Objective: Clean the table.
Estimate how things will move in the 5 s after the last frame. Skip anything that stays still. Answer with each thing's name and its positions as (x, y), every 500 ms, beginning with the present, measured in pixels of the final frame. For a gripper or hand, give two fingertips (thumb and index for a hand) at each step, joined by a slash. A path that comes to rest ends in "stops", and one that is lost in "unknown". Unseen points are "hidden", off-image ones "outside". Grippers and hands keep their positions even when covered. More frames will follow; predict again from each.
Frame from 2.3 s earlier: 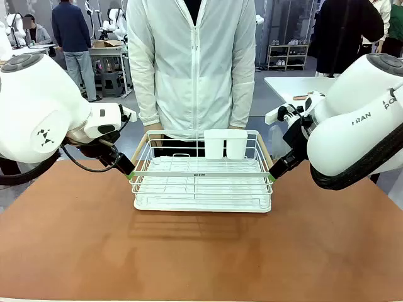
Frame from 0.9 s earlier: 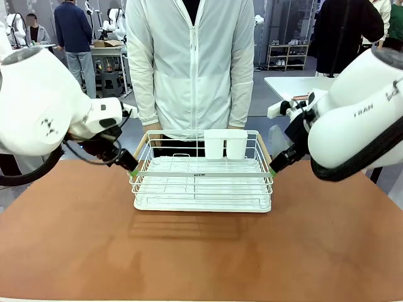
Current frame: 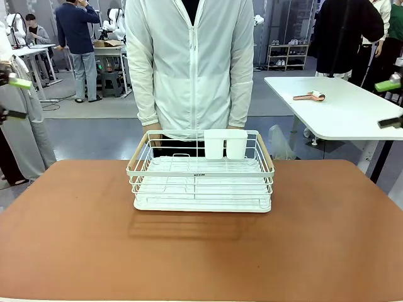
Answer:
pink lint roller: (311, 96) (311, 96) (311, 96) (311, 96) (311, 96) (301, 97) (277, 100) (253, 102) (200, 101) (139, 96) (92, 100)
hand on the left: (159, 145)/(154, 150) (160, 146)/(155, 151) (160, 147)/(155, 151) (175, 150)/(170, 155) (206, 144)/(199, 149) (235, 125)/(230, 131) (236, 112)/(232, 117) (238, 98)/(234, 103) (202, 94)/(200, 101) (136, 95)/(127, 105) (88, 98)/(77, 110)
hand on the right: (229, 144)/(232, 150) (227, 142)/(231, 149) (226, 140)/(230, 147) (245, 121)/(250, 126) (271, 102)/(278, 105) (284, 95)/(291, 96) (270, 93)/(276, 96) (256, 92)/(260, 96) (207, 83)/(205, 88) (229, 119)/(230, 126) (251, 139)/(254, 147)
robot's left gripper: (34, 89)/(30, 116) (3, 84)/(5, 115) (3, 86)/(3, 116) (4, 86)/(4, 116) (3, 86)/(4, 116) (3, 85)/(3, 115) outside outside stops
robot's right gripper: (375, 120)/(374, 86) (388, 136)/(387, 102) (391, 138)/(389, 104) (390, 138)/(388, 104) (390, 138)/(388, 104) (391, 138)/(390, 103) outside stops

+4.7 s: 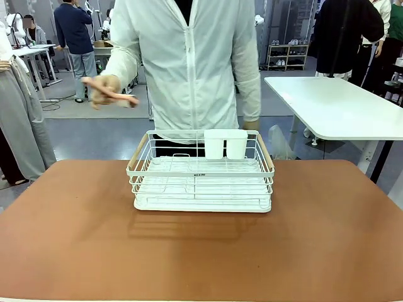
pink lint roller: (114, 94) (78, 104) (75, 105) (73, 105) (69, 106) (68, 103) (69, 102) (68, 103) (67, 104) stops
hand on the left: (107, 95)/(95, 107) (76, 100)/(65, 112) (75, 99)/(64, 112) (73, 98)/(62, 112) (67, 99)/(56, 113) (67, 96)/(55, 112) (68, 95)/(56, 112) (67, 96)/(54, 112) (65, 97)/(52, 112) (63, 96)/(49, 111) (64, 94)/(50, 106)
hand on the right: (246, 138)/(249, 145) (254, 140)/(258, 148) (258, 146)/(260, 153) (247, 151)/(249, 157) (245, 149)/(246, 155) (245, 149)/(247, 155) (243, 149)/(245, 155) stops
robot's left gripper: outside outside outside outside outside (31, 66)/(13, 97) (46, 79)/(28, 108) (54, 84)/(38, 112) (56, 88)/(45, 109) (55, 96)/(51, 103) (54, 97)/(52, 101)

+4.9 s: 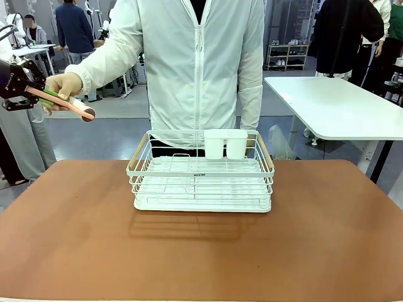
white wire dish rack: (201, 172) (201, 172) (201, 172) (201, 172) (200, 166) (202, 133) (203, 110) (196, 112) (184, 107) (183, 99) (193, 98)
pink lint roller: (65, 104) (65, 104) (65, 104) (65, 104) (65, 104) (65, 104) (65, 104) (65, 104) (65, 105) (73, 109) (98, 127)
hand on the left: (62, 98)/(48, 112) (73, 82)/(55, 82) (132, 133)/(125, 138) (140, 144)/(134, 155) (149, 141)/(134, 149) (154, 117)/(137, 125) (156, 103)/(141, 111) (151, 101)/(139, 110) (142, 96)/(133, 105) (142, 90)/(135, 98) (153, 90)/(145, 98)
hand on the right: (242, 148)/(244, 155) (242, 148)/(244, 155) (243, 149)/(246, 155) (259, 146)/(266, 157) (255, 142)/(268, 150) (256, 119)/(273, 126) (255, 102)/(270, 110) (242, 105)/(253, 113) (227, 100)/(236, 108) (222, 93)/(230, 100) (232, 94)/(240, 101)
robot's left gripper: (55, 96)/(51, 102) (54, 96)/(51, 102) (55, 96)/(51, 103) (55, 96)/(51, 103) (55, 96)/(51, 103) (55, 96)/(51, 103) (55, 96)/(51, 103) (55, 96)/(51, 103) (55, 96)/(51, 103) (62, 98)/(58, 103) (96, 117)/(91, 120)

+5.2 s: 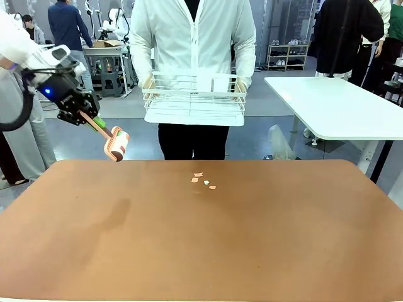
pink lint roller: (110, 138) (112, 140) (119, 144) (128, 151) (140, 161) (149, 168) (159, 172) (180, 172) (206, 173) (220, 173) (224, 166)
pink paper scrap: (198, 175) (198, 175) (198, 175) (198, 175) (198, 175) (198, 175) (198, 175) hidden (227, 167) (229, 168) (231, 169)
pink paper scrap: (212, 187) (212, 187) (212, 187) (212, 187) (212, 187) (212, 187) (212, 187) (212, 187) hidden hidden (230, 178)
hand on the right: (235, 94)/(242, 102) (237, 96)/(244, 103) (235, 96)/(243, 103) (234, 96)/(241, 103) (232, 96)/(240, 104) (231, 97)/(240, 104) (230, 98)/(241, 104) stops
robot's left gripper: (104, 127)/(99, 130) (106, 129)/(101, 132) (107, 130)/(102, 132) (125, 139)/(120, 142) (135, 149)/(131, 152) (144, 157)/(140, 160) (153, 163)/(149, 165) (175, 163)/(171, 166) (200, 164)/(195, 166) (219, 165)/(215, 168) (220, 161)/(215, 163)

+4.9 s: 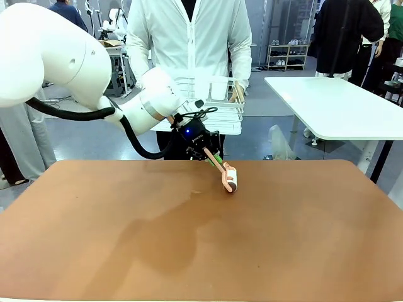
white wire dish rack: (193, 104) (193, 104) (193, 104) (193, 103) (193, 104) (194, 105) (194, 105) (196, 109) (192, 126) (188, 150) (188, 170)
pink lint roller: (225, 172) (205, 141) (128, 111) (59, 105) (57, 107) stops
hand on the left: (156, 95)/(144, 101) (156, 97)/(145, 102) (156, 96)/(145, 101) (156, 95)/(145, 101) (155, 96)/(145, 102) (155, 96)/(145, 103) (156, 96)/(145, 103) (157, 100)/(147, 106) (151, 113)/(140, 120) (141, 131)/(128, 140) (138, 145)/(128, 154)
hand on the right: (230, 101)/(241, 106) (231, 101)/(241, 106) (231, 100)/(242, 105) (232, 99)/(242, 105) (232, 100)/(242, 105) (232, 101)/(242, 106) (233, 102)/(243, 107) (237, 104)/(246, 109) (238, 117)/(246, 123) (242, 132)/(250, 141) (245, 141)/(253, 151)
robot's left gripper: (220, 163)/(216, 165) (209, 127)/(204, 130) (128, 98)/(121, 99) (53, 93)/(44, 94) stops

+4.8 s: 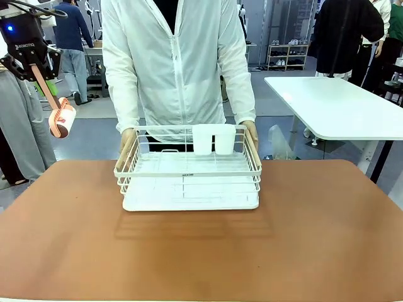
pink lint roller: (57, 108) (57, 108) (57, 108) (57, 108) (62, 108) (68, 109) (75, 111) (80, 125) (85, 149) (88, 161) (89, 169)
hand on the left: (133, 145)/(121, 154) (145, 145)/(140, 153) (161, 143)/(159, 150) (166, 143)/(163, 150) (162, 143)/(159, 150) (156, 144)/(152, 151) (153, 144)/(150, 151) (156, 145)/(153, 151) stops
hand on the right: (247, 140)/(257, 151) (242, 143)/(246, 152) (252, 147)/(255, 155) (242, 147)/(245, 154) (237, 146)/(239, 153) (234, 145)/(236, 152) (230, 144)/(232, 151) stops
robot's left gripper: (54, 94)/(46, 95) (54, 94)/(46, 95) (54, 94)/(46, 95) (54, 94)/(46, 95) (54, 94)/(46, 95) (58, 96)/(50, 97) (73, 99)/(68, 102) (75, 112)/(71, 116) (82, 140)/(79, 144) (85, 154)/(81, 158) (84, 159)/(81, 163)

